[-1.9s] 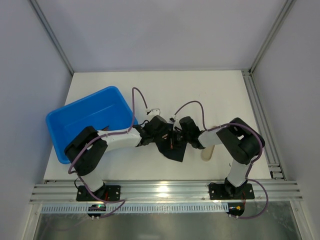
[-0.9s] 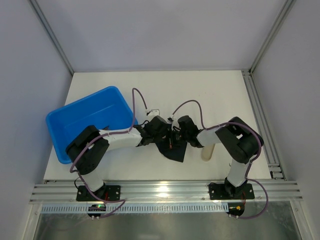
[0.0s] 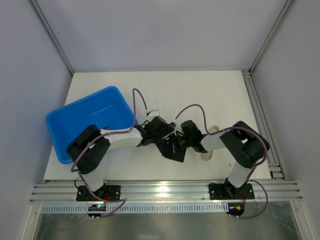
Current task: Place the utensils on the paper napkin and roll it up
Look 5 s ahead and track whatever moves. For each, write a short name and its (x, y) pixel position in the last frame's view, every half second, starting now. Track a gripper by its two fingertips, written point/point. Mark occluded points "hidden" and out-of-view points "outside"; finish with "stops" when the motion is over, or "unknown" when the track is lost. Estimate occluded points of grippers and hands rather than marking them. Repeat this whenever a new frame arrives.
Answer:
robot's right gripper: (162, 155)/(162, 155) (162, 152)/(162, 152) (162, 152)/(162, 152) (164, 149)/(164, 149) (166, 151)/(166, 151) (166, 153)/(166, 153) (165, 153)/(165, 153) (164, 155)/(164, 155) (164, 154)/(164, 154) (161, 148)/(161, 148) (161, 152)/(161, 152)

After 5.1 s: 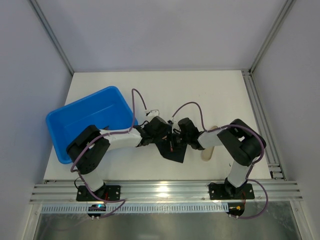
robot's left gripper: (158, 138)/(158, 138) (158, 138)/(158, 138) (158, 138)/(158, 138) (157, 141)/(157, 141) (161, 146)/(161, 146) stops
robot's right gripper: (161, 152)/(161, 152) (162, 153)/(162, 153) (163, 156)/(163, 156) (163, 156)/(163, 156) (163, 156)/(163, 156) (163, 156)/(163, 156) (168, 147)/(169, 146) (184, 156)/(188, 156) (182, 162)/(186, 162) (181, 161)/(182, 162) (180, 158)/(180, 158)

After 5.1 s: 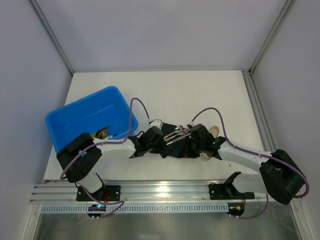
black paper napkin: (171, 142) (170, 140) (170, 140) (170, 140) (170, 140) (170, 140) (170, 139) (169, 137) stops
robot's left gripper: (162, 148)/(162, 148) (162, 148)/(162, 148) (162, 148)/(162, 148) (162, 148)/(162, 148) (162, 148)/(162, 148) (162, 148)/(162, 148) (162, 148)/(162, 148) (161, 148)/(161, 148) (161, 148)/(161, 148) (161, 143)/(161, 143) (158, 141)/(158, 141)
robot's right gripper: (180, 156)/(180, 156) (176, 148)/(176, 148) (175, 146)/(176, 146) (175, 149)/(177, 150) (174, 149)/(176, 149) (176, 152)/(176, 152) (175, 149)/(175, 149) (173, 141)/(173, 141) (171, 136)/(171, 136) (170, 134)/(170, 134) (168, 130)/(168, 130)

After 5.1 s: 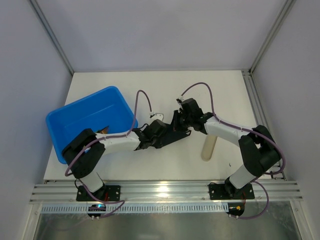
robot's left gripper: (158, 141)/(158, 141) (158, 137)/(158, 137) (150, 143)/(150, 143) (150, 143)/(150, 143) (153, 141)/(153, 141) (155, 140)/(155, 140) (157, 139)/(157, 139) (157, 139)/(157, 139) (156, 139)/(156, 139) (157, 138)/(157, 138) (157, 133)/(157, 133)
robot's right gripper: (168, 130)/(168, 130) (171, 134)/(171, 134) (173, 136)/(173, 136) (173, 137)/(173, 137) (173, 137)/(173, 137) (173, 137)/(173, 137) (169, 130)/(169, 130) (167, 131)/(167, 131) (164, 128)/(164, 128) stops

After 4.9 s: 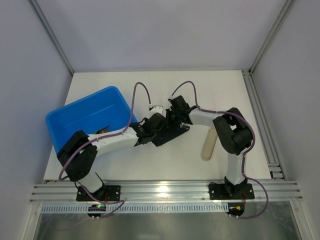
black paper napkin: (169, 132) (169, 132) (168, 132) (167, 132) (166, 132) (166, 132) (168, 133) (171, 134) (173, 137) stops
robot's left gripper: (156, 133)/(156, 133) (164, 134)/(164, 134) (158, 139)/(158, 139) (155, 138)/(155, 138) (151, 135)/(151, 135) (150, 135)/(150, 135) (153, 135)/(153, 135) (160, 141)/(160, 141) (166, 146)/(166, 146) (169, 147)/(169, 147) (168, 147)/(168, 147)
robot's right gripper: (163, 129)/(163, 129) (163, 129)/(163, 129) (163, 129)/(163, 129) (162, 129)/(162, 129) (162, 129)/(162, 129) (162, 129)/(162, 129) (162, 127)/(162, 127) (162, 123)/(168, 123) (171, 134)/(171, 134) (170, 138)/(170, 138) (170, 142)/(170, 142)

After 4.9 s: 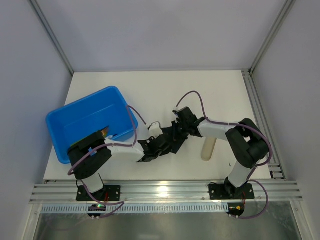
black paper napkin: (173, 139) (175, 140) (176, 141) (178, 143) stops
robot's left gripper: (169, 147)/(169, 147) (162, 141)/(162, 141) (172, 135)/(172, 135) (174, 139)/(174, 139) (172, 143)/(172, 143) stops
robot's right gripper: (170, 142)/(170, 142) (171, 143)/(171, 143) (174, 146)/(174, 146) (176, 148)/(176, 148) (178, 148)/(178, 148) (179, 146)/(179, 146) (179, 152)/(179, 152) (180, 152)/(180, 152) (173, 135)/(173, 135) (177, 139)/(177, 139) (179, 138)/(179, 138)

